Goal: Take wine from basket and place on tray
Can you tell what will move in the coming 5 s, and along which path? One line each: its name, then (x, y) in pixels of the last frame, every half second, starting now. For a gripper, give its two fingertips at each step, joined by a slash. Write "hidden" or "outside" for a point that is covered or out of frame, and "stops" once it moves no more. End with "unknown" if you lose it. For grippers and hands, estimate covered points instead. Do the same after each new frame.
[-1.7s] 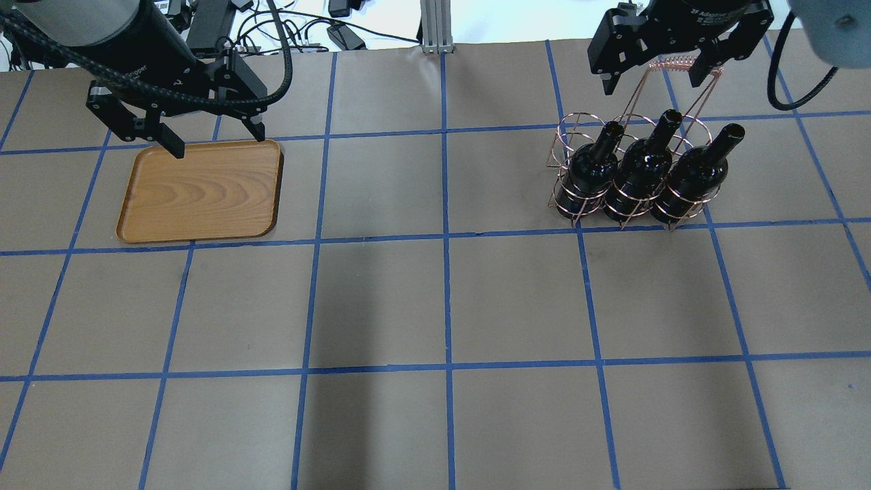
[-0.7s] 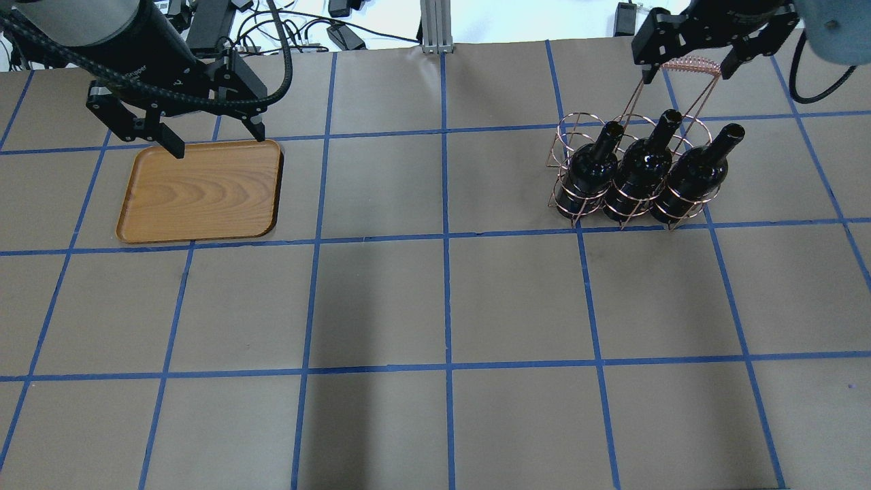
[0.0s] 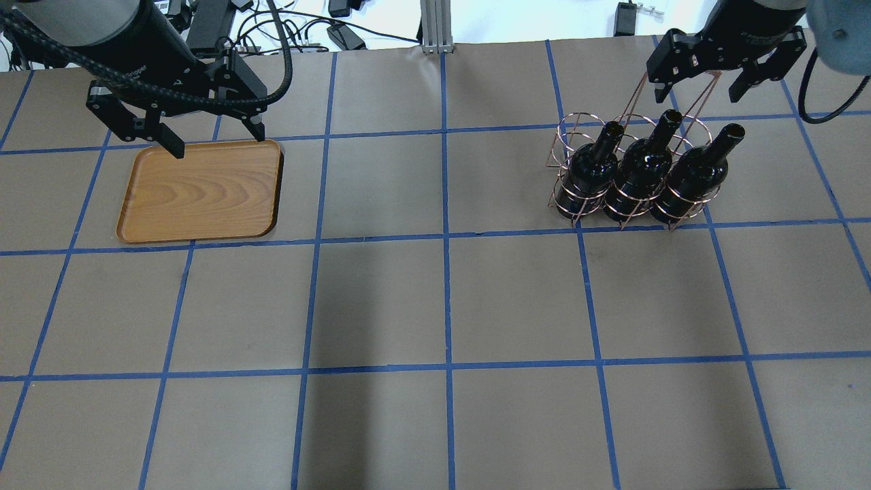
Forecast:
dark wine bottle: (641, 171) (641, 171) (641, 171) (641, 171) (641, 171) (643, 162) (667, 151) (676, 151) (591, 170) (478, 191) (432, 208)
robot's left gripper: (185, 151)/(258, 135) (185, 151)/(258, 135) (185, 150)/(259, 134) (185, 150)/(258, 134) (185, 151)/(259, 134) (185, 151)/(259, 135) (185, 151)/(259, 135) (185, 151)/(259, 134) (185, 149)/(259, 133) (182, 148)/(256, 131) (160, 142)/(233, 126)
robot's right gripper: (662, 95)/(732, 95) (648, 118)/(712, 118) (646, 119)/(697, 120) (643, 122)/(692, 122) (651, 126)/(680, 126) (654, 114)/(677, 114) (683, 75)/(710, 74) (709, 76)/(742, 75) (610, 108)/(641, 110) (457, 137)/(483, 141) (417, 162)/(440, 166)

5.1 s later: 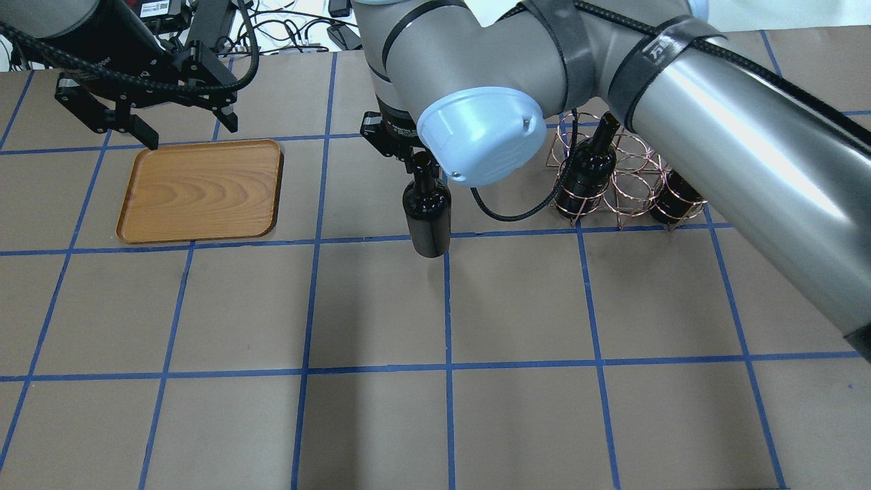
dark wine bottle: (427, 212) (427, 225) (427, 227) (427, 227) (427, 227) (427, 227) (427, 227) (426, 228) (424, 228) (392, 216) (320, 186)
robot's left gripper: (159, 142)/(232, 125) (157, 144)/(230, 127) (157, 145)/(230, 128) (157, 145)/(231, 128) (166, 143)/(238, 126) (251, 136)/(318, 116) (365, 178)/(430, 162) (388, 190)/(445, 178) (393, 198)/(439, 190) (405, 205)/(426, 202) (351, 163)/(372, 161)
robot's right gripper: (415, 166)/(437, 170) (409, 175)/(439, 181) (398, 163)/(455, 173) (475, 106)/(548, 110) (584, 83)/(664, 76) (606, 89)/(685, 83) (620, 129)/(698, 126) (626, 140)/(705, 137) (628, 137)/(707, 135) (628, 131)/(707, 128) (634, 125)/(714, 122)

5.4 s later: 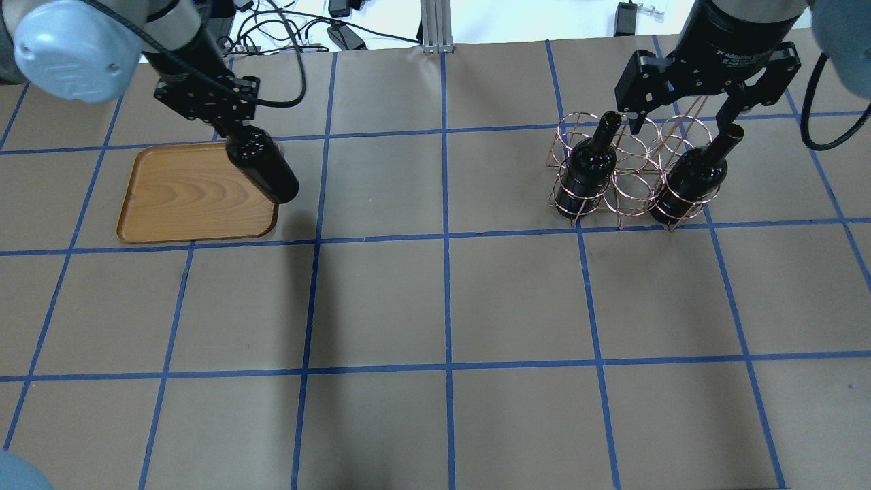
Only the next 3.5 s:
dark wine bottle: (259, 161) (185, 160) (164, 157) (169, 162) stops
robot's left gripper: (226, 131)/(246, 130) (139, 131)/(159, 131) (117, 129)/(137, 128) (109, 132)/(144, 131) (85, 117)/(144, 116) (73, 97)/(142, 99) (155, 104)/(229, 100) (191, 130)/(265, 126)

